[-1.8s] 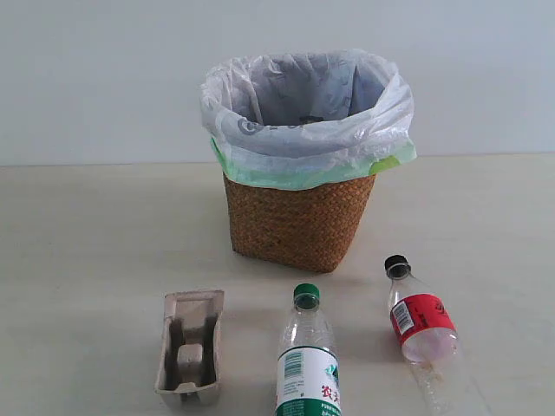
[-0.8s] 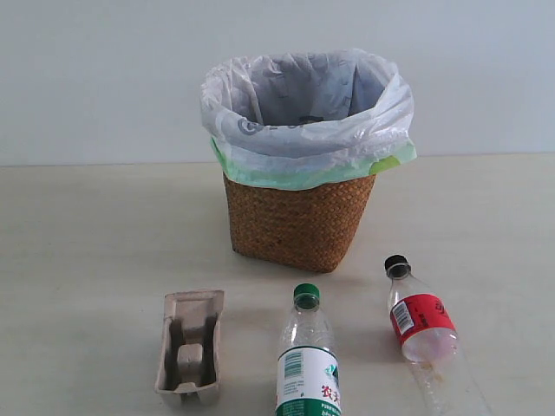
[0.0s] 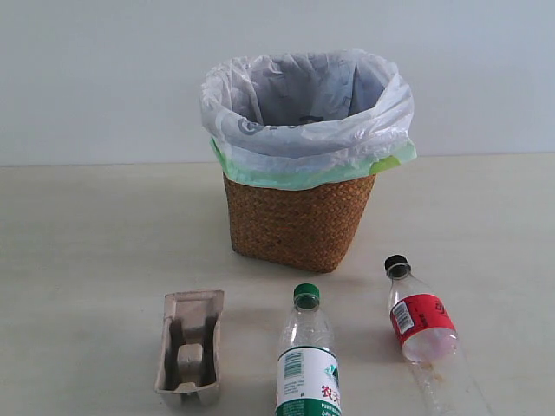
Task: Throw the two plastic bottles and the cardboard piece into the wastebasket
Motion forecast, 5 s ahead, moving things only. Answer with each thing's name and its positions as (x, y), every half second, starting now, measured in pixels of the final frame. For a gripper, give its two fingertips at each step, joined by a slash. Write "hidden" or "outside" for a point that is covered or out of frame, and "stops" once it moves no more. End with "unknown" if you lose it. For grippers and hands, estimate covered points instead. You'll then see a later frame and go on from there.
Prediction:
clear bottle with red label: (435, 348) (435, 348) (435, 348) (435, 350) (434, 351) (447, 329) (506, 166) (524, 81) (516, 16) (438, 22) hidden
robot's right gripper: outside (545, 161)/outside (400, 300)/(467, 294) (398, 339)/(463, 332) (397, 344)/(437, 339) (399, 303)/(440, 298) (466, 137)/(520, 133) outside outside outside outside

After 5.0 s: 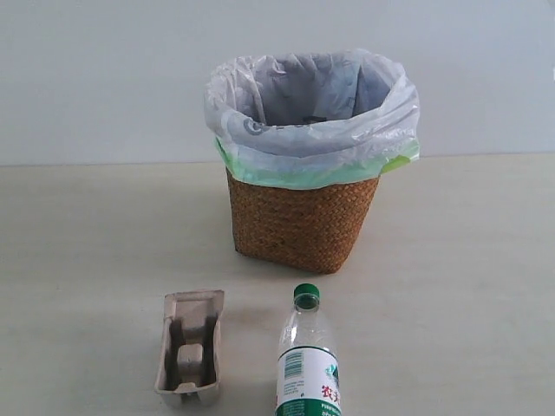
water bottle with green label: (308, 368) (308, 368) (308, 368) (308, 368) (308, 368) (308, 368) (309, 368) (311, 368) (313, 368) (338, 240) (367, 80)
robot's right gripper: outside outside outside outside (429, 98)/(512, 97) (370, 273)/(449, 273) (286, 365)/(362, 349) (271, 406)/(342, 386) outside/(342, 407) (278, 318)/(332, 303) (300, 74)/(362, 66)

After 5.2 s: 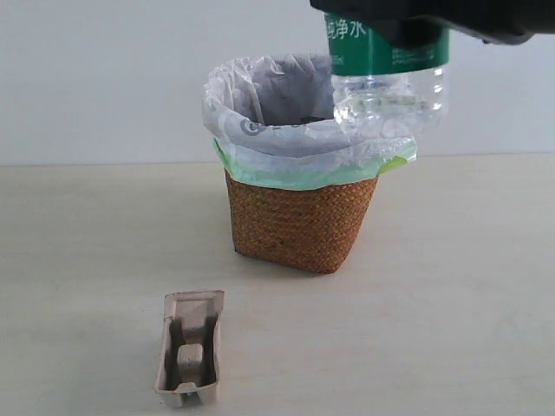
water bottle with green label: (386, 30) (401, 17) (299, 91) (323, 54) (315, 81) (287, 91) (310, 102) (302, 91) (296, 266) (318, 396) hidden
robot's right gripper: outside outside (252, 123)/(313, 96) outside (258, 161)/(313, 139) (248, 69)/(302, 40) (275, 150)/(327, 126) (249, 230)/(296, 196) (303, 57)/(402, 5) (265, 379)/(351, 314) outside/(383, 400)

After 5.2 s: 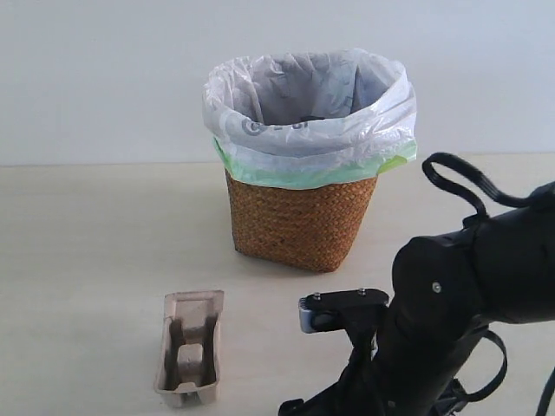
water bottle with green label: hidden hidden (280, 212) (246, 42) (209, 171) (258, 52) (229, 114) (272, 207) (340, 292) (394, 359) (393, 351)
robot's right gripper: outside (280, 409)/(322, 393) (193, 21)/(248, 17) outside (156, 16)/(218, 38) outside outside (151, 46)/(205, 32) outside (266, 218)/(325, 179) (351, 362)/(377, 299)

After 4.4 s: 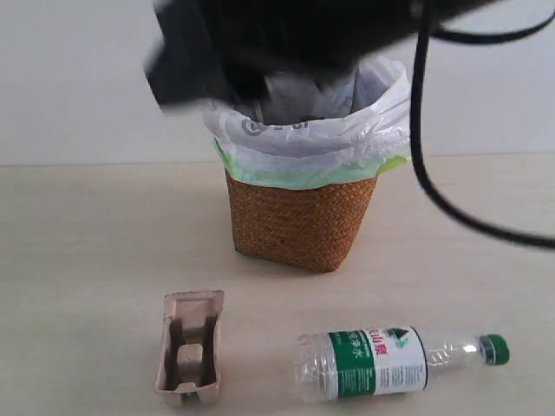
water bottle with green label: (395, 361) (393, 352) (380, 347) (329, 299) (189, 68) (258, 9) (241, 22) (223, 65) (299, 27) (323, 130) hidden
robot's right gripper: (164, 89)/(231, 72) (355, 361)/(389, 300) (357, 411)/(368, 347) (229, 322)/(251, 253) outside outside outside (167, 4)/(234, 0) outside outside (116, 182)/(231, 170)

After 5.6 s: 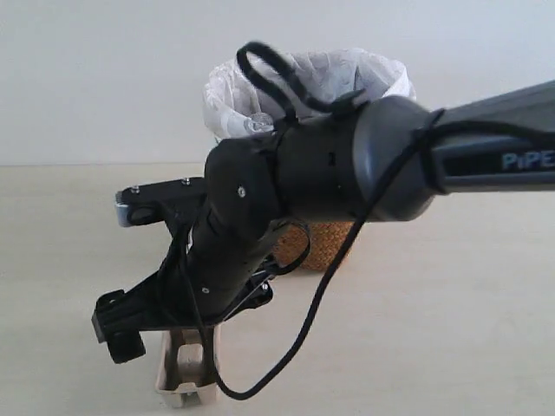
moulded cardboard tray: (190, 347) (196, 343) (191, 272) (192, 189) (174, 335) (326, 267) (458, 204) (501, 171) (501, 171) (500, 172) (494, 179)
robot's right gripper: (118, 353)/(215, 314) (168, 363)/(221, 340) (170, 301)/(201, 286) (198, 183)/(235, 167) (125, 390)/(167, 350) outside (318, 84)/(386, 35) (549, 141)/outside (502, 152)/outside (494, 152)/(537, 134) (479, 177)/(509, 164)

